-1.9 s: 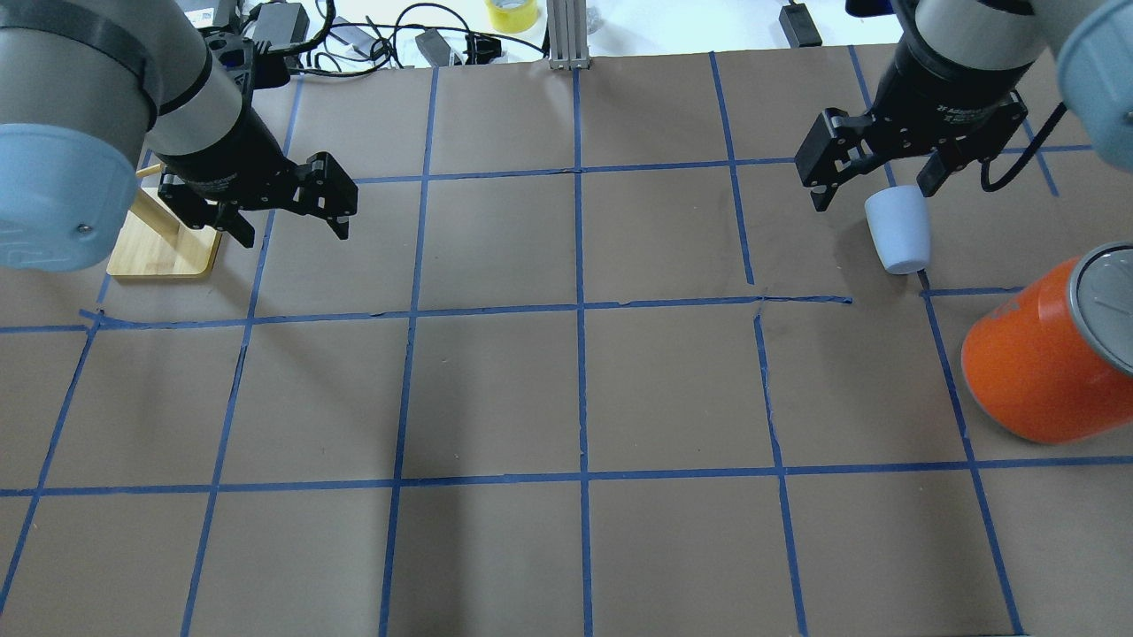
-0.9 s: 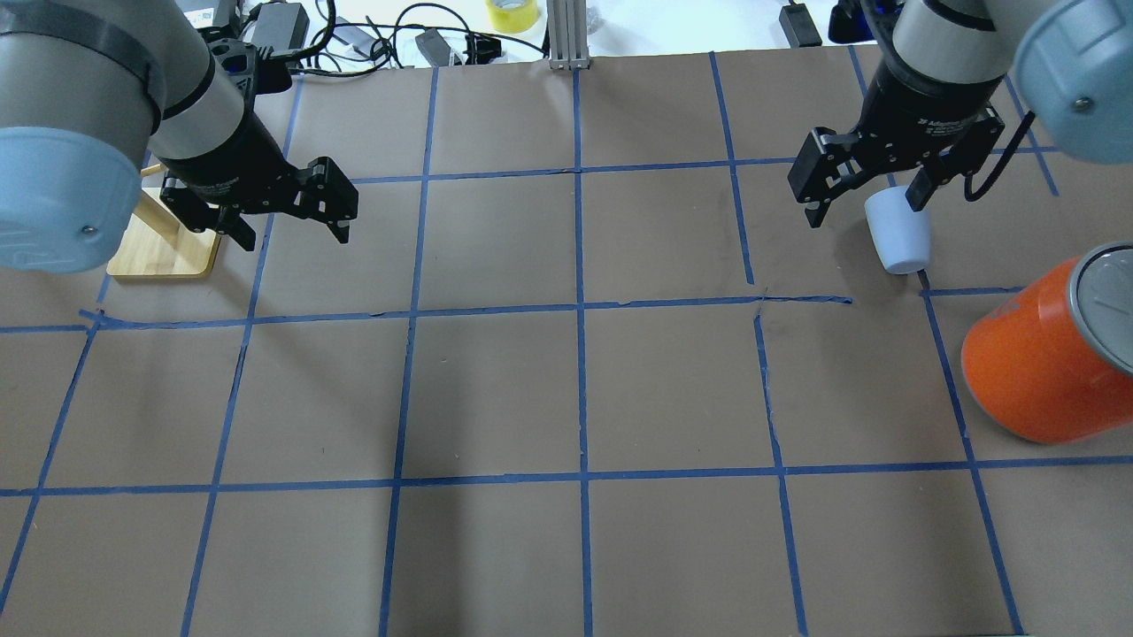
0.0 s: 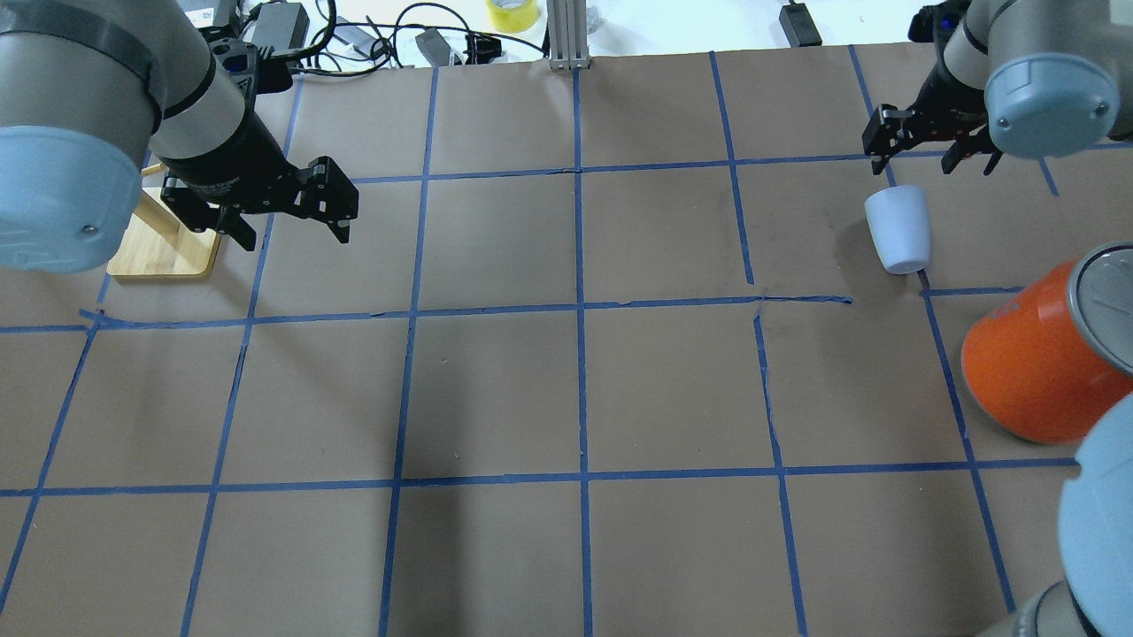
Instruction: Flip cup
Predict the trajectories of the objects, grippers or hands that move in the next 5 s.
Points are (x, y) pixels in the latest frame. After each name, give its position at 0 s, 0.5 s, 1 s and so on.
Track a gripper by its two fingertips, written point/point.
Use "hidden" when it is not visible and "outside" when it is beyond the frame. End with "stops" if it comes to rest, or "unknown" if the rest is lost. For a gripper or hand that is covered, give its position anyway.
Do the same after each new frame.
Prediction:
pale blue cup: (898, 228) (898, 228) (895, 227) (875, 218) (854, 208) (818, 205) (668, 248) (585, 280) (543, 293) stops
robot's left gripper: (258, 244)/(344, 237) (260, 245)/(345, 237) (262, 246)/(347, 238) (262, 246)/(347, 238) (262, 246)/(347, 238) (262, 246)/(347, 238) (259, 244)/(344, 236) (255, 243)/(340, 234) (240, 235)/(324, 223) (224, 239)/(308, 225) (224, 241)/(308, 227)
robot's right gripper: (879, 167)/(944, 167) (869, 196)/(932, 197) (869, 209)/(932, 209) (871, 212)/(932, 212) (881, 195)/(936, 194) (779, 182)/(833, 175) (617, 236)/(662, 209) (531, 291)/(556, 247) (510, 312)/(520, 264) (523, 315)/(527, 266) (523, 314)/(527, 261)

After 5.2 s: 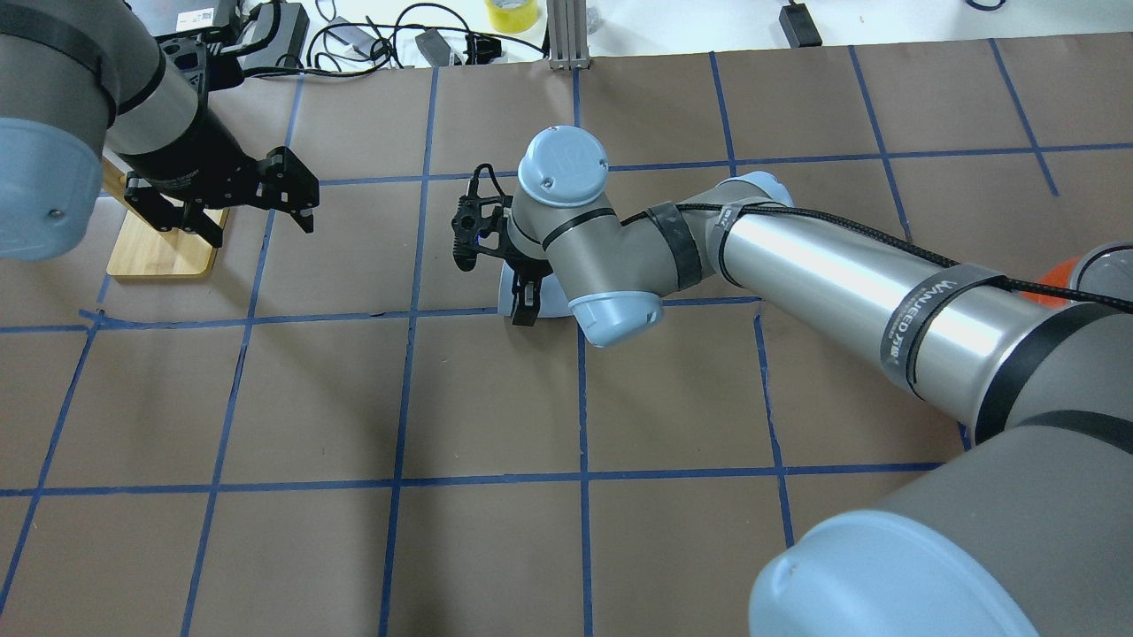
pale blue cup: (536, 290) (536, 290) (536, 290) (536, 290) (536, 290) (536, 290) (536, 290) (522, 292) (499, 275) (466, 247) (429, 215)
robot's left gripper: (225, 241)/(308, 227) (230, 243)/(312, 229) (302, 234)/(373, 213) (398, 221)/(458, 198) (467, 249)/(521, 225) (490, 273)/(543, 251) (507, 289)/(554, 271) (520, 289)/(545, 279) (518, 253)/(522, 252) (489, 228)/(493, 227) (439, 186)/(443, 186)
robot's right gripper: (520, 310)/(524, 252) (525, 282)/(533, 218) (610, 215)/(628, 144) (720, 170)/(758, 98) (743, 154)/(808, 96) (780, 169)/(870, 129) (777, 164)/(877, 150) (788, 151)/(890, 148) (801, 155)/(903, 156) stops

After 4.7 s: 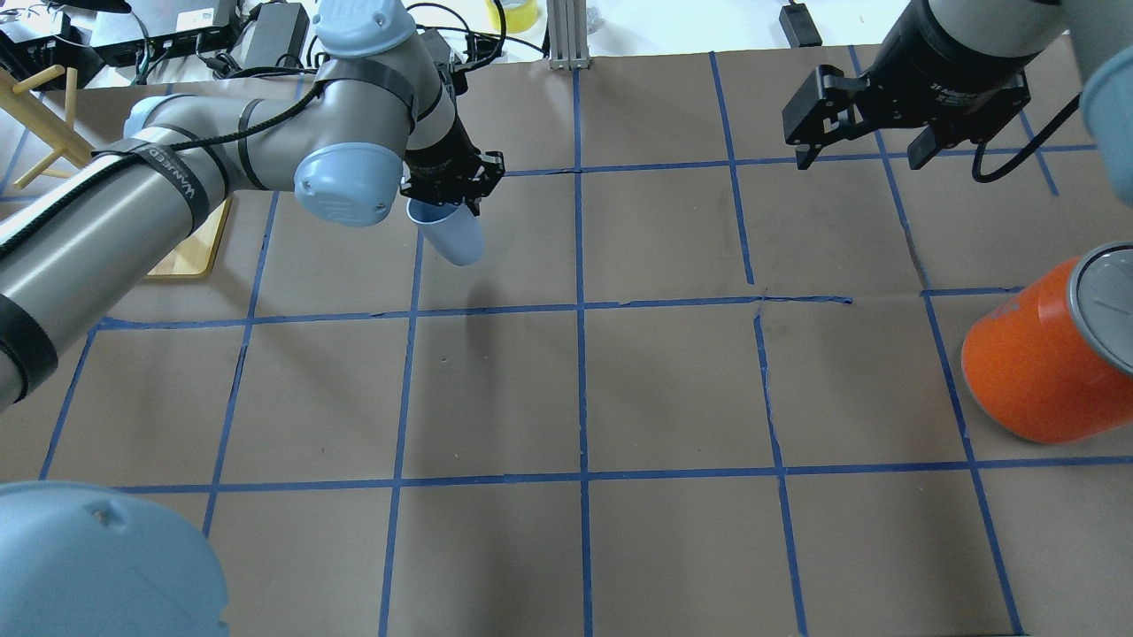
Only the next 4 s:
pale blue cup: (446, 228) (413, 202) (362, 196) (327, 203) (317, 217) (318, 225) stops
robot's left gripper: (461, 204)/(465, 203) (415, 173)/(419, 173) (368, 172)/(372, 172) (349, 183)/(353, 183) (334, 200)/(338, 200) (337, 210)/(342, 209) (302, 205)/(355, 197) (261, 187)/(335, 175) (231, 187)/(316, 171)

